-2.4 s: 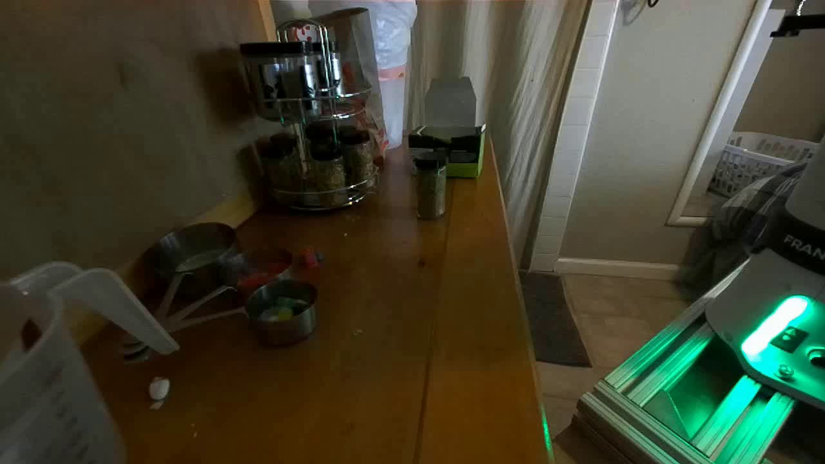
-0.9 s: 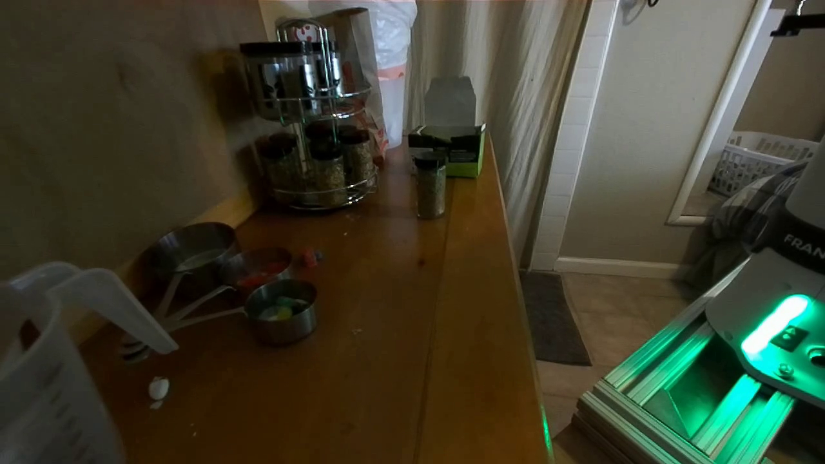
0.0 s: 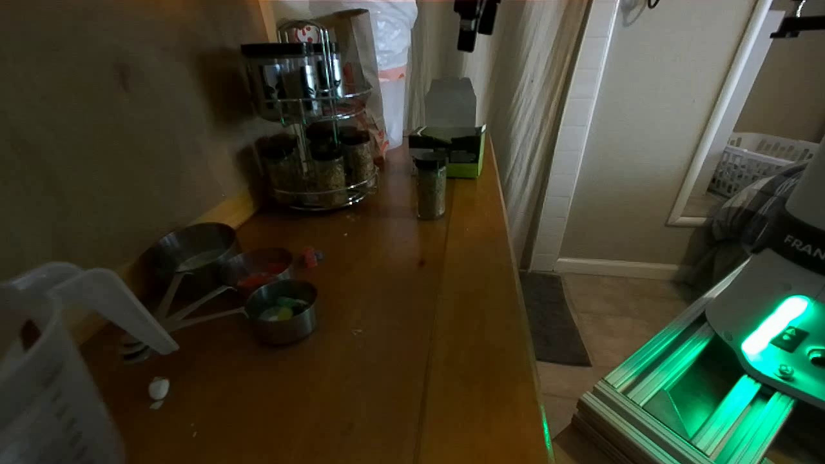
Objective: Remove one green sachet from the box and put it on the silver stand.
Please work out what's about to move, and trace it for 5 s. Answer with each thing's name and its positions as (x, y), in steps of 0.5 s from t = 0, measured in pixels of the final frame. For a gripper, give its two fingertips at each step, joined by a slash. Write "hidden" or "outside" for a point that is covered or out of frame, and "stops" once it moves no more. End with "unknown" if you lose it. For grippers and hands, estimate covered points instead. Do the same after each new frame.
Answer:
gripper: (482, 33)/(464, 50) (478, 83)/(461, 115) (484, 96)/(468, 128) (461, 113)/(447, 141) (448, 119)/(436, 142) (441, 134)/(430, 151) (441, 134)/(431, 150) (441, 134)/(433, 150) (441, 132)/(434, 147) (448, 128)/(443, 143) (445, 137)/(445, 138)

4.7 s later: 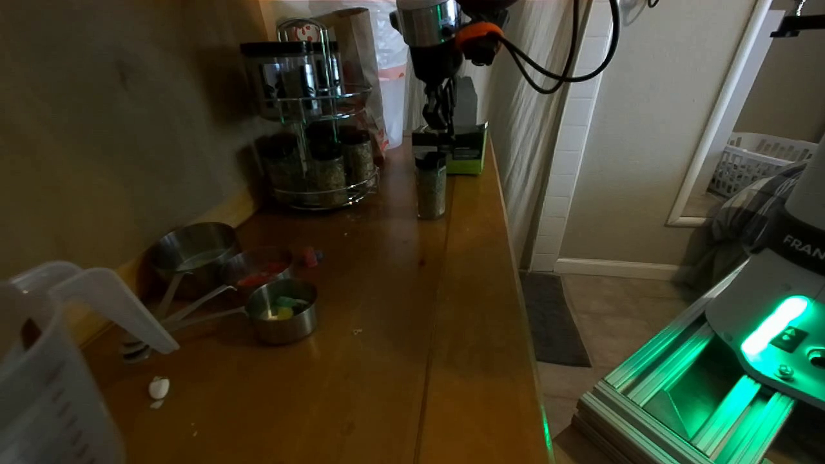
green sachet: hidden (436, 140) (431, 108) (422, 83) (394, 35) (357, 22) (343, 35) (336, 50) (332, 61) (330, 74) (335, 95)
gripper: (447, 133)/(444, 140) (444, 136)/(444, 136) (437, 99)/(437, 99) (431, 74)/(431, 74) (407, 14)/(407, 14) outside (354, 14)/(354, 14) (349, 33)/(349, 33) (334, 44)/(334, 44) (336, 60)/(336, 60) (335, 32)/(327, 34)

